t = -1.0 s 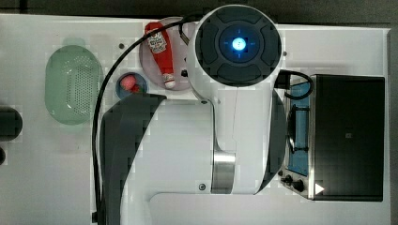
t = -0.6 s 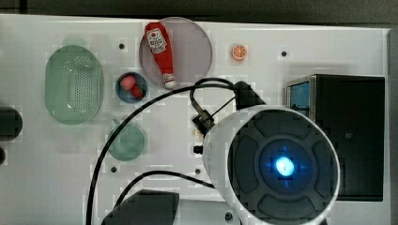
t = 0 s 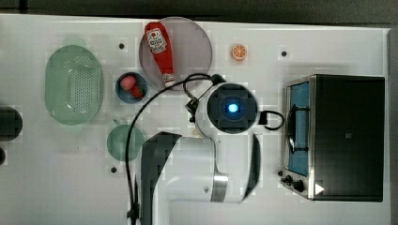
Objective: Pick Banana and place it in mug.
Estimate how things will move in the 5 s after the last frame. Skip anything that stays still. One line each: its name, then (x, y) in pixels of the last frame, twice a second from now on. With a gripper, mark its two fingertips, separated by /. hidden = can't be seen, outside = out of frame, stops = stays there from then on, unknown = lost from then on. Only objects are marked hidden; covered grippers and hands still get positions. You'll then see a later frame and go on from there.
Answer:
peeled yellow toy banana: (204, 129) hidden hidden hidden hidden (207, 119) hidden hidden (127, 147) hidden hidden
gripper: (224, 138)/(199, 114) (222, 140)/(197, 131) (223, 135)/(198, 131) (216, 138)/(199, 136) (217, 137)/(206, 135) (216, 124)/(203, 122) (187, 135)/(172, 133) (129, 152)/(115, 148) (118, 151)/(104, 145) (136, 165)/(112, 153) (141, 153)/(116, 139)

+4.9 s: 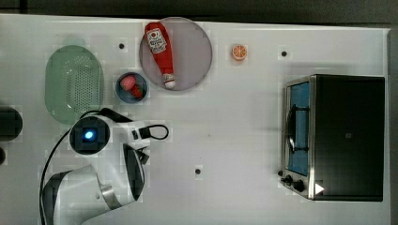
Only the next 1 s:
gripper: (139, 156)/(114, 142) (166, 137)/(141, 118) (240, 133)/(214, 96)

